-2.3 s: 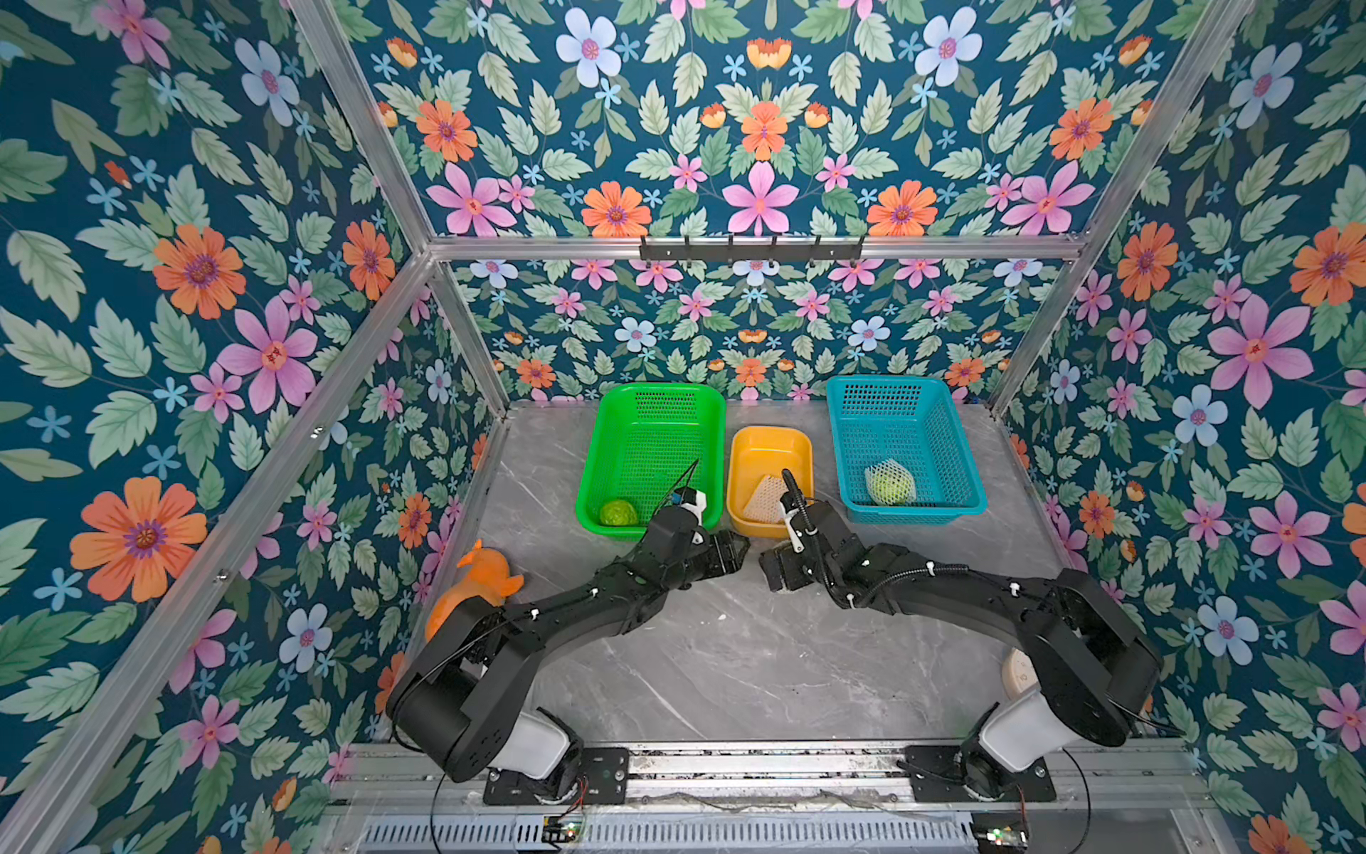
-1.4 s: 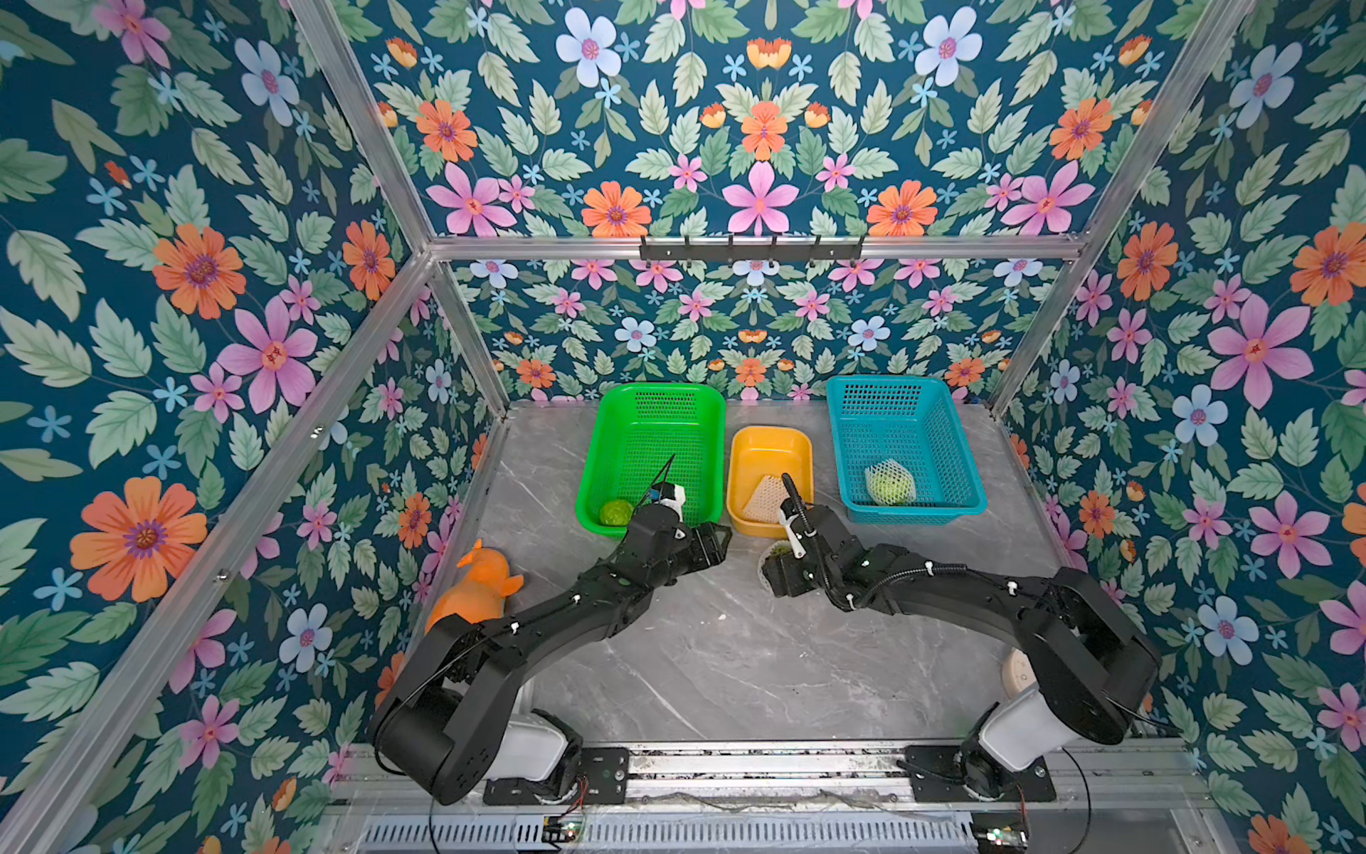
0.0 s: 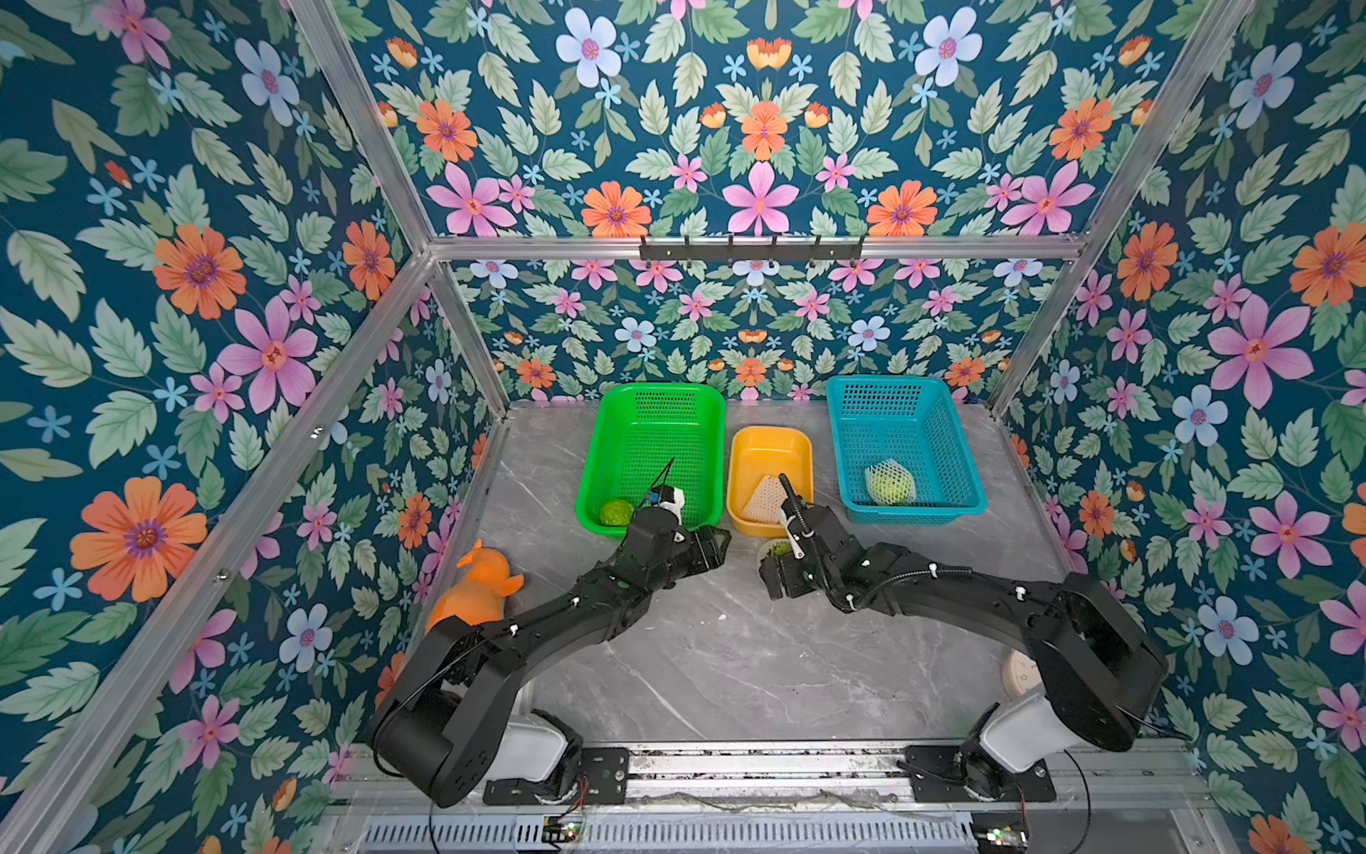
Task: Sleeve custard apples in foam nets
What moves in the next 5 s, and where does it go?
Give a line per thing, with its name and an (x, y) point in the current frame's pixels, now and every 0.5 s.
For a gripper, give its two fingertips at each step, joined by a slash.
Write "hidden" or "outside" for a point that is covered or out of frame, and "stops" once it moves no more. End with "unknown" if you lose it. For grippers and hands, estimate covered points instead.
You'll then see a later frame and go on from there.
green custard apple: (781, 559) hidden hidden (792, 532) stops
white foam net: (779, 555) (777, 555) (777, 550) (790, 532) stops
robot's left gripper: (700, 543)/(728, 535) (696, 542)/(725, 534) (694, 541)/(723, 533) (693, 532)/(728, 527) (734, 520)/(776, 542) (756, 508)/(797, 537) (765, 517)/(802, 545) (771, 519)/(802, 542) (774, 522)/(801, 542) (766, 526)/(792, 542) (780, 519)/(799, 531)
robot's right gripper: (761, 573)/(808, 558) (760, 573)/(804, 561) (763, 566)/(801, 556) (775, 539)/(810, 543) (787, 522)/(812, 541) (779, 518)/(799, 539) (777, 518)/(796, 538) (776, 519)/(795, 540) (773, 514)/(798, 542) (826, 498)/(852, 531) (842, 509)/(874, 539)

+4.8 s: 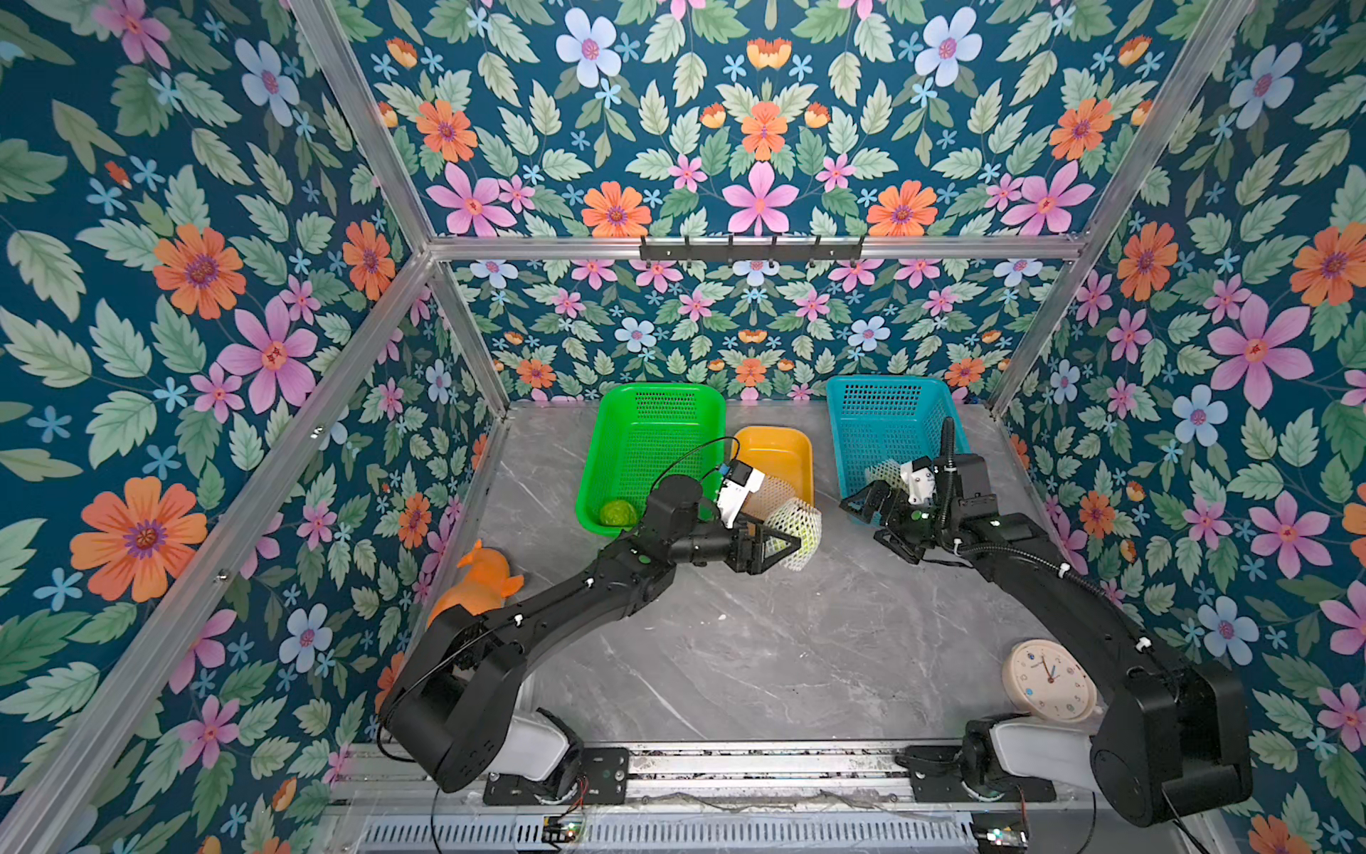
green custard apple: (794, 534) (794, 517) (762, 497) (773, 502) (783, 507) (790, 510) (796, 512) (804, 510) (814, 506) (824, 502) (879, 444)
white foam net: (792, 532) (792, 515) (760, 495) (772, 500) (783, 505) (790, 508) (796, 511) (804, 509) (814, 505) (824, 500) (879, 444)
robot's left gripper: (778, 528)/(798, 541) (780, 513)/(799, 524) (742, 498)/(772, 502) (739, 503)/(770, 505) (767, 500)/(794, 510) (775, 500)/(802, 512) (779, 504)/(807, 516) (779, 508)/(807, 521) (772, 508)/(809, 524) (758, 511)/(797, 527) (725, 499)/(767, 508)
robot's right gripper: (841, 503)/(872, 534) (845, 509)/(878, 539) (873, 490)/(923, 509) (858, 489)/(903, 503) (811, 488)/(827, 517) (793, 492)/(808, 515) (784, 496)/(806, 516) (784, 502)/(803, 519) (784, 504)/(801, 520) (816, 485)/(832, 506) (875, 426)/(890, 453)

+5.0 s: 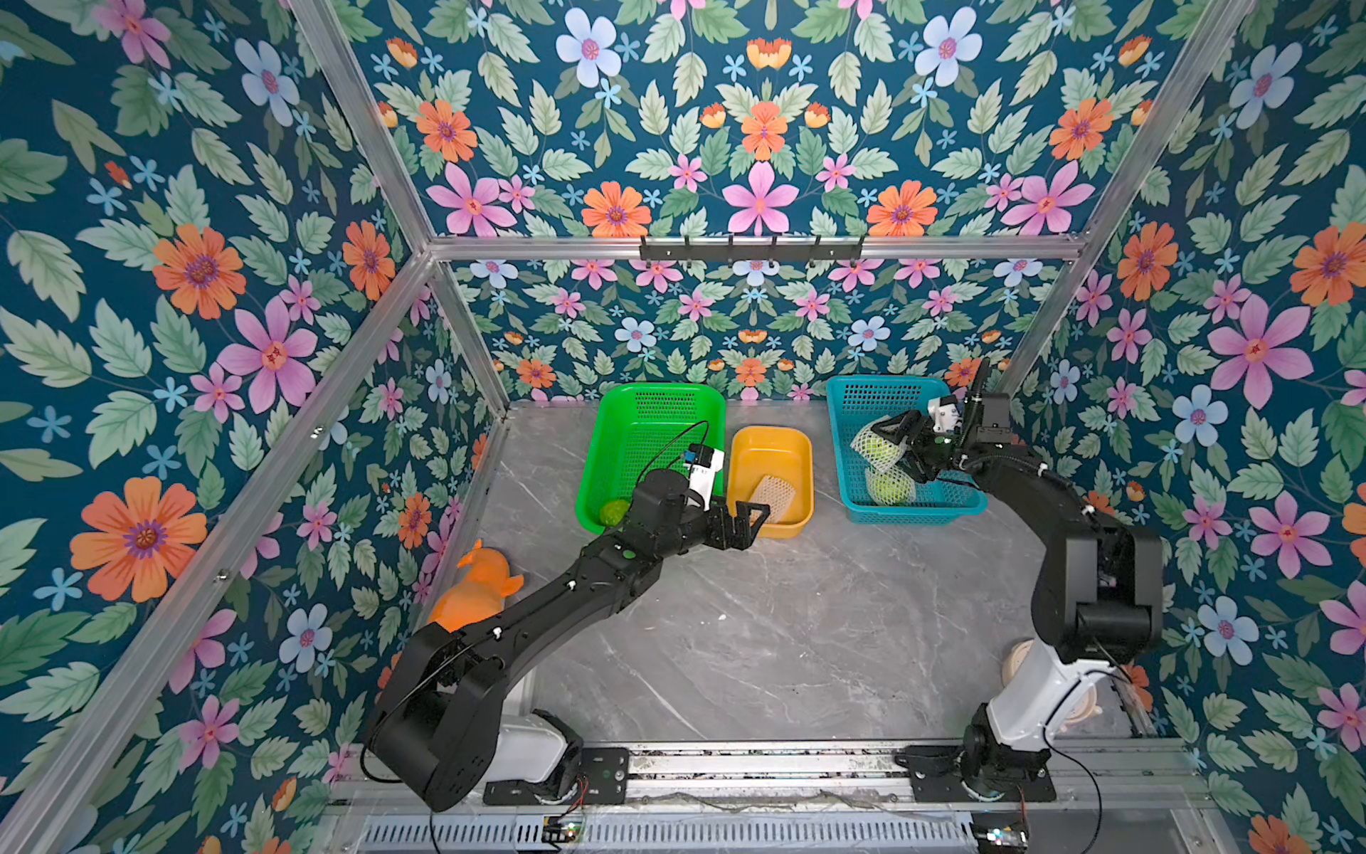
robot's left gripper: (725, 499)/(767, 508) (709, 501)/(752, 507) (707, 500)/(750, 505) (703, 497)/(747, 502) (687, 489)/(733, 491) (648, 478)/(696, 470) (629, 468)/(678, 459) (613, 484)/(656, 481) (603, 507)/(646, 505) (616, 519)/(657, 516) (622, 520)/(664, 517)
robot's right gripper: (875, 426)/(890, 453) (873, 406)/(888, 433) (867, 417)/(884, 446) (868, 419)/(889, 454) (887, 405)/(914, 439) (870, 413)/(913, 433) (786, 485)/(833, 488) (771, 503)/(819, 502) stops

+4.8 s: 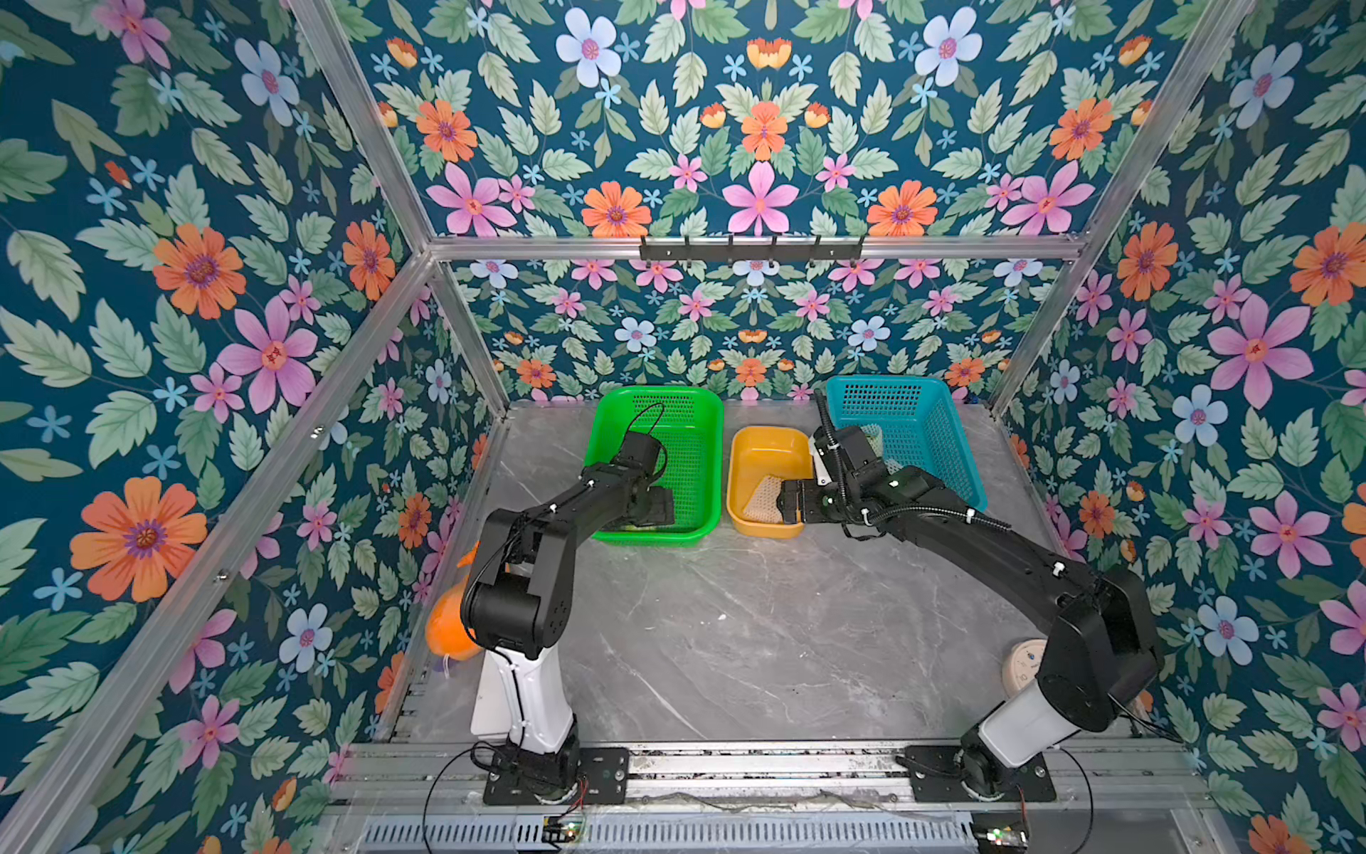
robot's left gripper: (622, 518)/(664, 514) (623, 523)/(660, 522) (637, 499)/(672, 497) (714, 543)/(749, 548) (739, 591)/(773, 605) (734, 594)/(780, 615) (724, 550)/(776, 566) (634, 513)/(688, 504) (632, 503)/(685, 493) (630, 498)/(684, 491) (656, 490)/(708, 491)
robot's right gripper: (778, 503)/(828, 502) (779, 502)/(830, 501) (793, 500)/(845, 500) (822, 504)/(878, 506) (826, 503)/(882, 508) (826, 500)/(882, 504) (813, 491)/(868, 493) (766, 490)/(811, 490) (751, 496)/(786, 498) (778, 483)/(780, 484) (769, 469)/(787, 471)

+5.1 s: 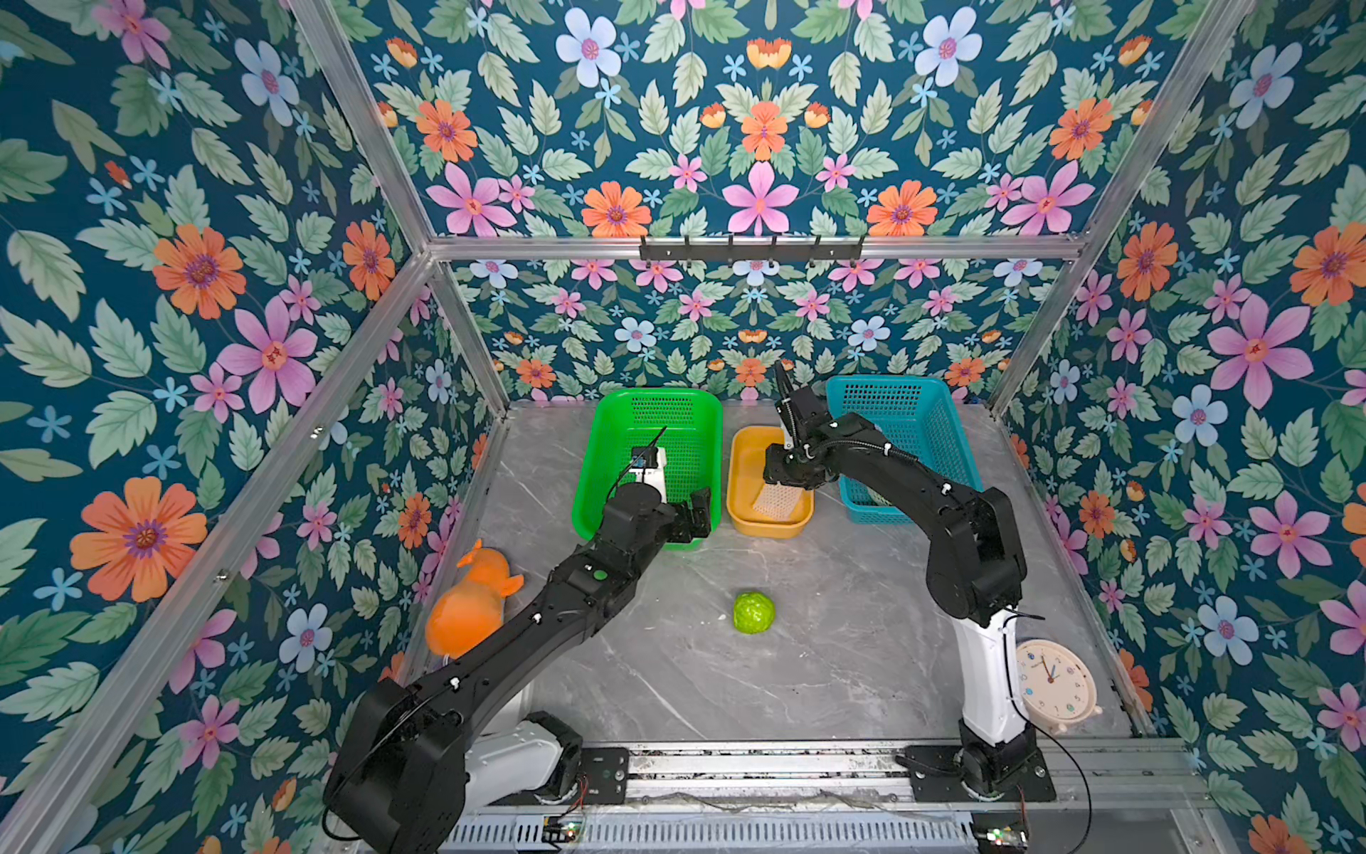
white foam net: (779, 497) (777, 497) (780, 485) (782, 463) (769, 479) (763, 482) stops
robot's left gripper: (655, 490)/(707, 491) (650, 490)/(702, 490) (646, 492)/(699, 493) (700, 486)/(740, 502) (736, 491)/(760, 505) (742, 485)/(756, 492) (752, 485)/(752, 485) (738, 479)/(740, 479) (745, 483)/(747, 484) (748, 490)/(750, 490) (733, 495)/(734, 495)
robot's right gripper: (765, 475)/(791, 478) (763, 491)/(787, 494) (775, 467)/(777, 467) (788, 458)/(790, 459) (777, 470)/(778, 471) (772, 472)/(773, 474) (769, 463)/(771, 469) (772, 465)/(789, 474) (750, 493)/(773, 492) (757, 496)/(778, 492) (781, 495)/(783, 494)

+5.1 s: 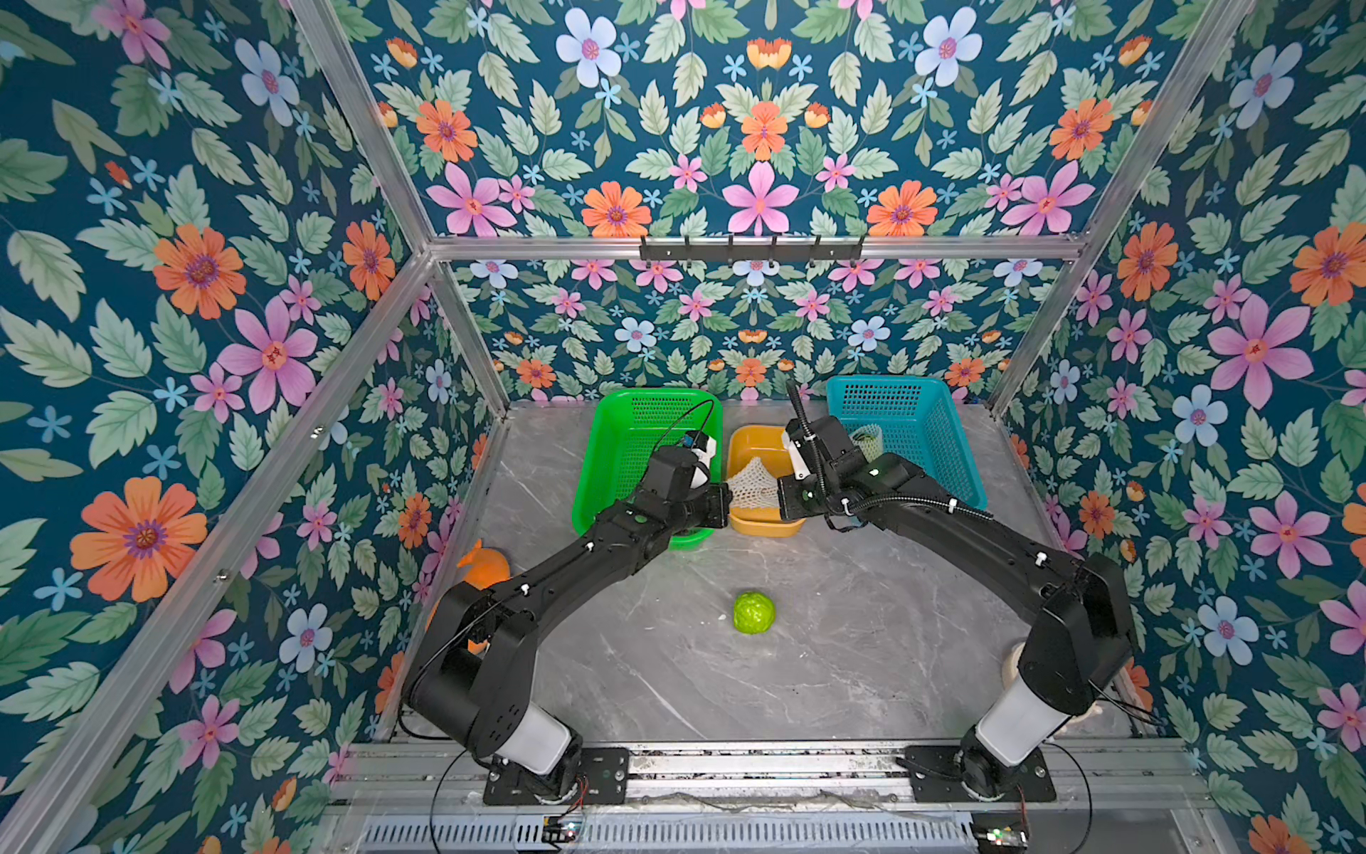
white foam net: (753, 485) (758, 498) (763, 511) (769, 520) (776, 523) (782, 523) (788, 532) (787, 562) (772, 575) (759, 590) (764, 606)
robot's left gripper: (729, 495)/(731, 495) (721, 498)/(722, 498) (726, 508)/(728, 509) (752, 522)/(753, 523) (750, 521)/(752, 522) (734, 515)/(764, 537) (712, 534)/(743, 552) (697, 570)/(726, 580) (684, 587)/(712, 593) stops
robot's right gripper: (784, 497)/(785, 497) (751, 507)/(779, 502) (772, 487)/(797, 490) (764, 488)/(787, 494) (784, 496)/(785, 496) (794, 494)/(795, 495) (806, 498)/(808, 498) (801, 537)/(803, 537) (782, 543)/(784, 542) (762, 569)/(764, 568) (772, 581)/(773, 580)

